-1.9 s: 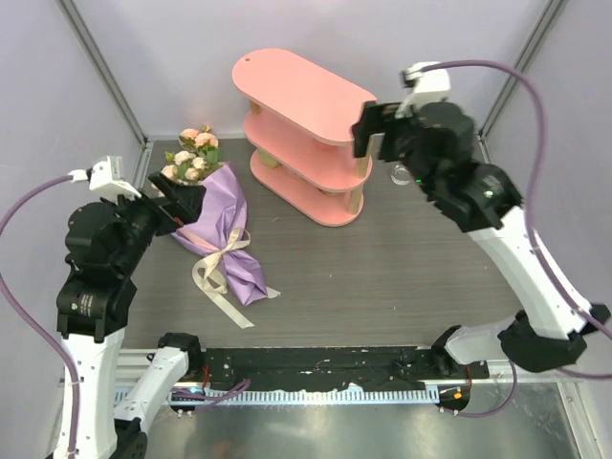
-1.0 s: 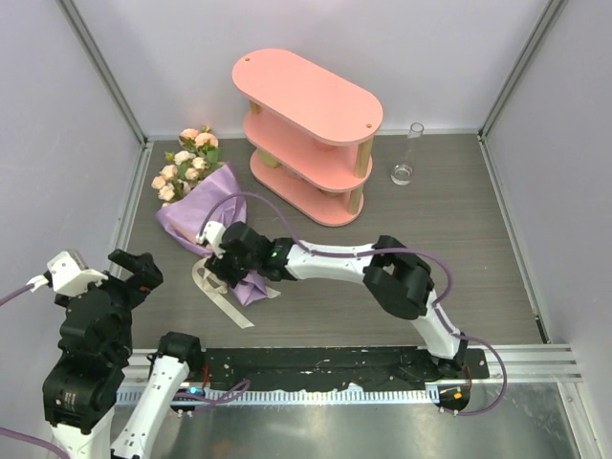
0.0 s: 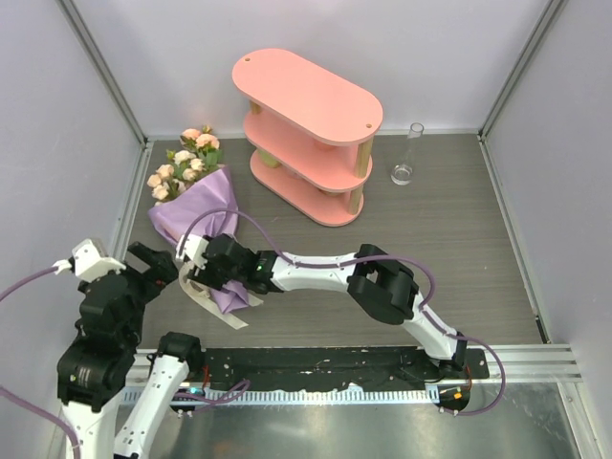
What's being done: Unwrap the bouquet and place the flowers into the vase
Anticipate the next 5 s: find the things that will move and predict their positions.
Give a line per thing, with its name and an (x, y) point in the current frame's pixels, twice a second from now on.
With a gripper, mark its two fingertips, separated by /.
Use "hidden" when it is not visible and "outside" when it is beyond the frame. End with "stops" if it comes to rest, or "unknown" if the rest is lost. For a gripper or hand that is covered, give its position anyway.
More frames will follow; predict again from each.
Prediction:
rose bouquet in purple wrapping: (199, 217) (211, 210) stops
cream ribbon: (210, 289) (224, 283) (228, 284) (228, 284) (228, 284) (228, 284) (228, 284) (228, 284) (228, 284) (228, 283) (224, 278)
robot's left gripper: (136, 273)/(167, 250) (180, 262)/(206, 238) (202, 280)/(211, 266) (206, 291)/(204, 270) (197, 278)/(196, 259) (194, 259)/(200, 243) (202, 255)/(215, 247) (194, 278)/(205, 267) (200, 285)/(212, 273) (210, 268)/(210, 268) (199, 243)/(199, 243)
robot's right gripper: (204, 277)/(212, 256) (241, 267)/(250, 247) (245, 259)/(254, 240) stops

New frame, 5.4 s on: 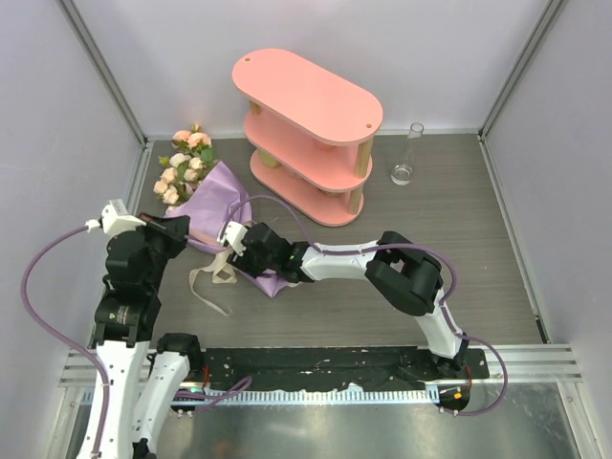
cream ribbon: (220, 274) (220, 276) (220, 276) (220, 276) (219, 276) (218, 258) (213, 234) (196, 215) (204, 241) (211, 265) (212, 267)
robot's left gripper: (186, 216)/(186, 216) (200, 276)/(208, 254) (204, 285)/(200, 265) (206, 275)/(202, 264) (202, 259)/(202, 259) (200, 226)/(200, 226) (177, 172)/(177, 172) (153, 158)/(153, 158) (143, 220)/(143, 220) (143, 263)/(159, 239) (210, 237)/(215, 231)
robot's right gripper: (243, 264)/(251, 247) (243, 263)/(252, 247) (243, 264)/(251, 247) (243, 263)/(252, 247) (243, 264)/(252, 247) (243, 262)/(251, 246) (243, 263)/(252, 247) (240, 264)/(249, 246) (237, 275)/(246, 253) (238, 232)/(251, 214) (242, 262)/(246, 256)

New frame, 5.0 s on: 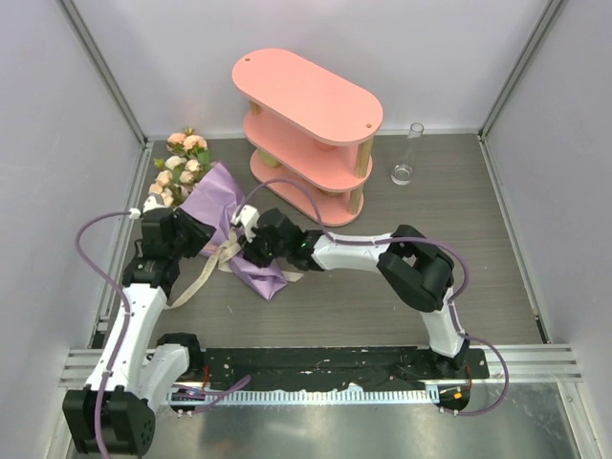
robot's left gripper: (206, 234)/(212, 227) (217, 249)/(222, 243) (217, 250)/(227, 238) (229, 254)/(234, 247) (236, 273)/(244, 263) (228, 265)/(239, 255) (223, 245)/(223, 245) (217, 254)/(224, 248) (232, 260)/(239, 254) (232, 254)/(232, 254) (209, 236)/(209, 236)
robot's right gripper: (245, 258)/(249, 252) (235, 268)/(238, 263) (251, 261)/(259, 249) (263, 251)/(273, 237) (257, 254)/(267, 239) (262, 250)/(273, 236) (269, 233)/(281, 221) (264, 236)/(276, 224) stops

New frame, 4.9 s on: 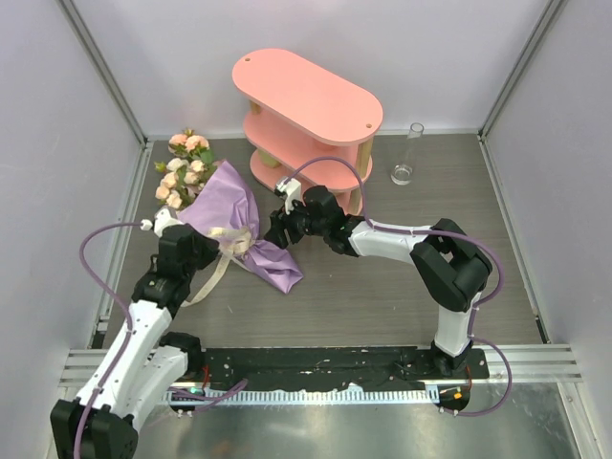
cream ribbon: (213, 260) (208, 258) (205, 260) (205, 274) (206, 279) (205, 279) (204, 278) stops
robot's left gripper: (215, 241)/(215, 241) (189, 206)/(189, 205) (190, 203)/(190, 203) (179, 257)/(179, 257) (173, 264)/(173, 264) (204, 251)/(213, 244) (227, 266)/(229, 264) (228, 270)/(231, 266) (229, 265)/(232, 261) stops
robot's right gripper: (265, 238)/(276, 226) (264, 239)/(276, 227) (252, 248)/(261, 237) (225, 260)/(228, 256) (237, 250)/(240, 247) (241, 254)/(246, 247) (242, 251)/(242, 250) (240, 259)/(240, 259) (245, 249)/(245, 248) (234, 237)/(240, 233) (242, 252)/(244, 250)

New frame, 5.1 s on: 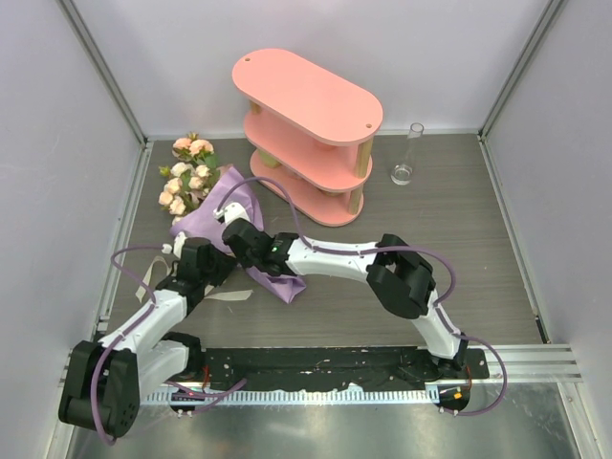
cream ribbon: (200, 277) (200, 277) (200, 277) (200, 277) (200, 278) (204, 279) (207, 281) stops
robot's left gripper: (230, 266)/(235, 259) (230, 266)/(236, 258) (229, 266)/(236, 257) (230, 267)/(236, 258) (229, 270)/(236, 260) (226, 271)/(234, 259) (222, 269)/(231, 255) (203, 246)/(210, 234) (208, 246)/(213, 236) (204, 245)/(211, 233) (209, 249)/(211, 246)
robot's right gripper: (242, 252)/(245, 250) (245, 253)/(250, 249) (244, 255)/(249, 251) (247, 255)/(248, 254) (246, 253)/(246, 253) (238, 236)/(238, 236) (236, 242)/(240, 239) (244, 255)/(249, 252) (242, 257)/(250, 250) (245, 253)/(252, 247) (249, 251)/(254, 245)

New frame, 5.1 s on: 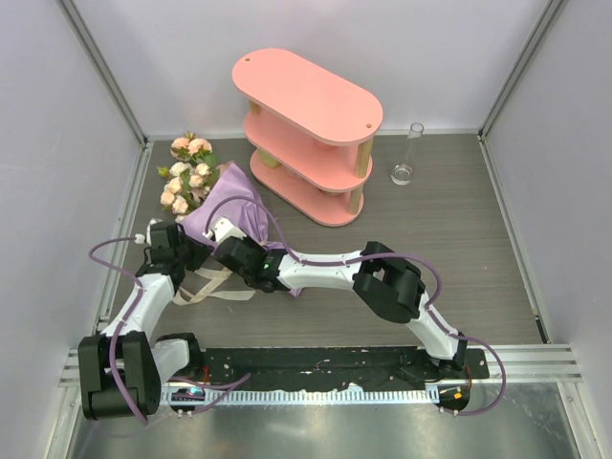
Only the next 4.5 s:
cream ribbon: (212, 281) (215, 281) (220, 279) (225, 274) stops
robot's left gripper: (209, 249)/(210, 246) (208, 249)/(208, 249) (204, 251)/(204, 251) (205, 253)/(205, 253) (203, 247)/(209, 237) (219, 241)/(224, 231) (221, 240)/(226, 230) (220, 252)/(225, 241) stops
robot's right gripper: (249, 250)/(254, 246) (252, 247)/(252, 247) (258, 234)/(258, 234) (256, 208)/(260, 206) (255, 238)/(271, 229) (251, 250)/(265, 243) (253, 252)/(256, 251) (255, 242)/(258, 241) (241, 234)/(251, 229) (246, 252)/(259, 245)

